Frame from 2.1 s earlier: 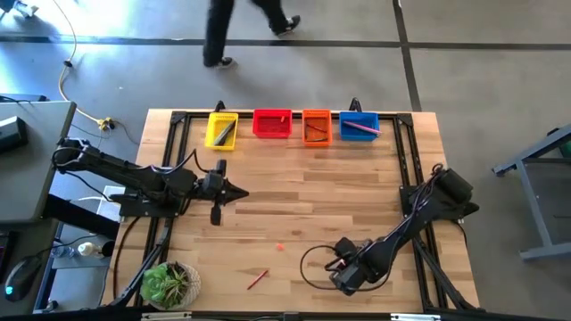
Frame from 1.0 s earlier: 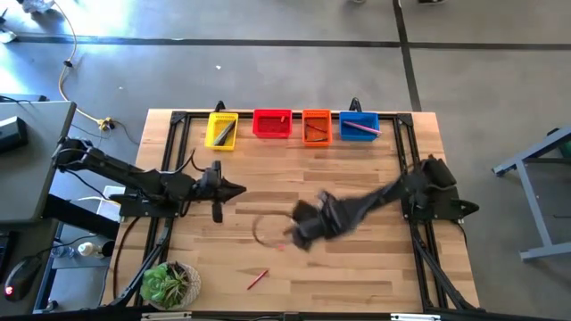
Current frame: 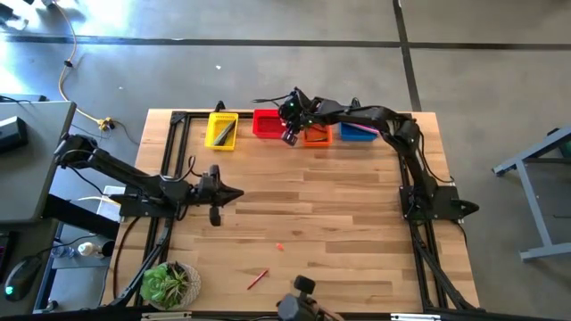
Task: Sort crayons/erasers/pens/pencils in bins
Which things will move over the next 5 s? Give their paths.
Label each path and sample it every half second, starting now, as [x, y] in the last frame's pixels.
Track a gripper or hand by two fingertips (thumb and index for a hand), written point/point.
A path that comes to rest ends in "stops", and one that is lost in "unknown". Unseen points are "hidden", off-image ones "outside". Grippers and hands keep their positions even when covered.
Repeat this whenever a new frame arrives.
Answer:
robot's left gripper: [244, 194]/[244, 194] [246, 196]/[246, 196] [257, 209]/[257, 209] [274, 229]/[274, 231] [281, 244]/[279, 251] [281, 247]/[280, 251] [286, 216]/[286, 216] [279, 135]/[279, 135] [276, 126]/[276, 126] [273, 123]/[275, 124] [279, 123]/[281, 125]
robot's right gripper: [285, 128]/[285, 128] [285, 128]/[287, 123] [285, 132]/[285, 132] [305, 157]/[305, 157] [317, 166]/[317, 166] stops

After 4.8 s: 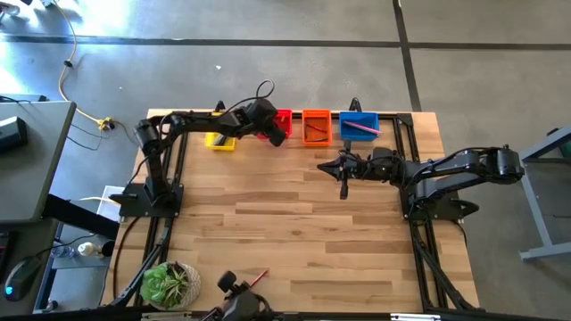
red crayon: [258, 279] [258, 279] [258, 279] [258, 279] hidden hidden hidden hidden [291, 210] [293, 187] [292, 165]
robot's left gripper: [274, 122]/[277, 125] [287, 158]/[287, 158] [262, 246]/[262, 246] [253, 279]/[254, 282] [253, 279]/[257, 286] [252, 279]/[254, 283] [254, 277]/[254, 277] [262, 266]/[262, 266] [281, 234]/[281, 234] [294, 187]/[294, 187] [293, 167]/[293, 167]
robot's right gripper: [317, 167]/[317, 167] [317, 167]/[317, 167] [317, 167]/[317, 167] [317, 168]/[317, 168] [316, 174]/[316, 174] [316, 177]/[316, 177] [316, 178]/[316, 178] [317, 184]/[317, 184] [307, 194]/[307, 194] [304, 172]/[304, 169] [295, 162]/[294, 154]

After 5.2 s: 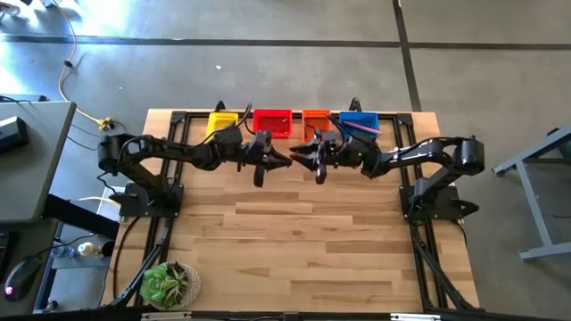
red crayon: [291, 160] [293, 141] [296, 125] [309, 125] [308, 130] stops
human hand: outside outside outside outside outside outside outside outside outside [0, 312]/[8, 297] [0, 295]/[12, 280]
robot's left gripper: [292, 163]/[292, 163] [289, 155]/[289, 158] [278, 141]/[277, 148] [269, 153]/[269, 153] [250, 156]/[250, 156] [233, 162]/[233, 162] [221, 163]/[221, 163] [223, 161]/[223, 161] stops
robot's right gripper: [291, 155]/[291, 150] [288, 145]/[288, 144] [294, 113]/[294, 113] [310, 113]/[311, 112] [310, 113]/[314, 109] [317, 132]/[317, 132] [356, 146]/[356, 146] [367, 147]/[367, 147] [364, 152]/[364, 152] stops

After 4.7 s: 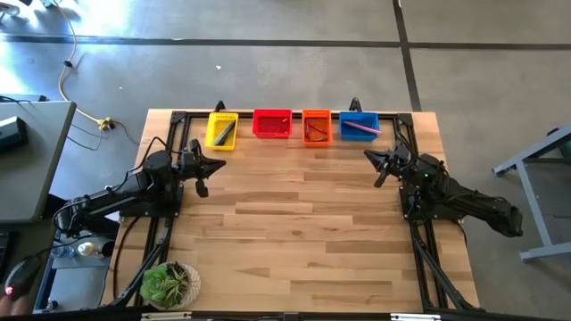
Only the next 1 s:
human hand: [0, 312]/[8, 297] [1, 284]/[15, 268] [1, 278]/[16, 263]

